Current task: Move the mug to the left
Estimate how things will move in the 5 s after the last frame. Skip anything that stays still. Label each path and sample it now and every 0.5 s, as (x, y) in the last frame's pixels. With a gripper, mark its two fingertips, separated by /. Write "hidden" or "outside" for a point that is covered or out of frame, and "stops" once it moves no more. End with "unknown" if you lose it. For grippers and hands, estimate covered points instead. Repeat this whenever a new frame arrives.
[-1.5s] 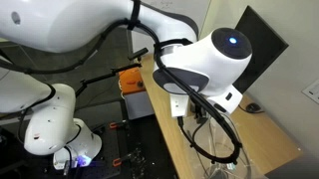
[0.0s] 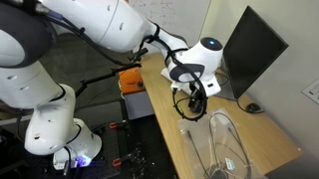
dark gray mug: (195, 102) (195, 102) (195, 102) (195, 102) (195, 102) (194, 99) (188, 91) (178, 88) (170, 87) stops
gripper: (192, 107)/(196, 93) (193, 107)/(199, 95) (195, 107)/(200, 96) (194, 106)/(198, 100) (196, 105)/(197, 103) (195, 102)/(196, 101) (191, 91)/(191, 90) (181, 87)/(180, 86) (174, 86)/(173, 85) stops

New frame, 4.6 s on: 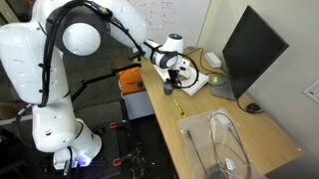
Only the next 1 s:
gripper: (173, 87)/(172, 86) (175, 86)/(172, 83) (177, 83)/(171, 74)

